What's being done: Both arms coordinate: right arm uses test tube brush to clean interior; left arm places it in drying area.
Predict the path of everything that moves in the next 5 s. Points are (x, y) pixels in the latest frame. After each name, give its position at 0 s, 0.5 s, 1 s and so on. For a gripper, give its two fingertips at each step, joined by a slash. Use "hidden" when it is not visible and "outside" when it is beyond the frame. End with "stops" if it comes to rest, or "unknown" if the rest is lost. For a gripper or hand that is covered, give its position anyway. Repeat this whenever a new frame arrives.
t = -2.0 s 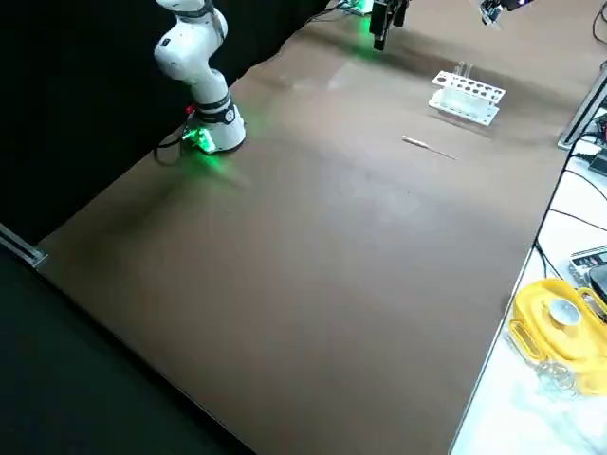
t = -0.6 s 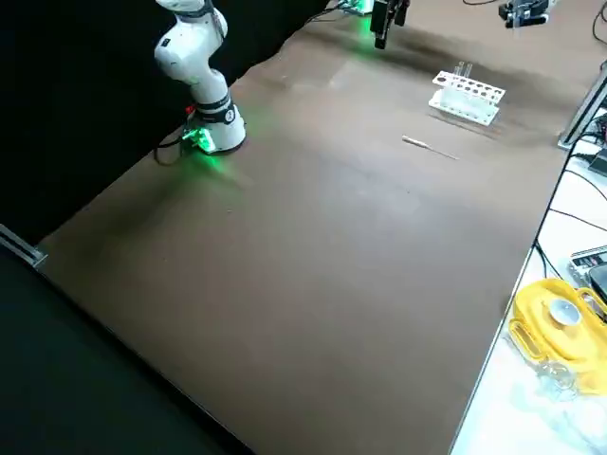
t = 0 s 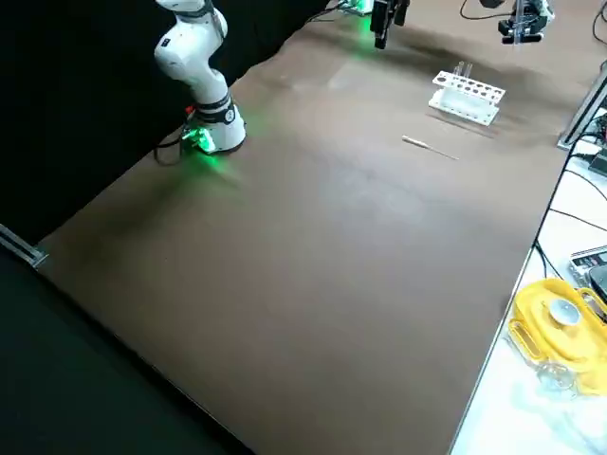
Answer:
clear glass test tube: (519, 27) (518, 36) (517, 45) (510, 53) (507, 57) (504, 60) (503, 62) (506, 61) stops
robot's left gripper: (523, 34)/(515, 34) (524, 44)/(516, 45) (521, 50)/(513, 51) (513, 60)/(505, 59) (509, 66)/(501, 66) (506, 68)/(498, 68) (506, 68)/(499, 68) (508, 68)/(500, 68) (517, 63)/(509, 63) (515, 67)/(508, 67) (513, 70)/(506, 70)

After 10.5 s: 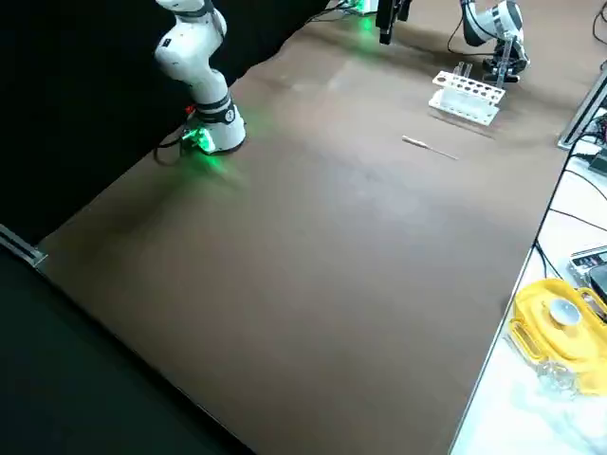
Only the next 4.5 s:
clear glass test tube: (504, 65) (503, 67) (500, 74) (498, 81) (496, 87) stops
robot's left gripper: (507, 72)/(500, 72) (506, 73)/(499, 73) (504, 75)/(497, 75) (504, 76)/(497, 76) (514, 75)/(487, 74) (542, 40)/(510, 42) outside outside outside outside

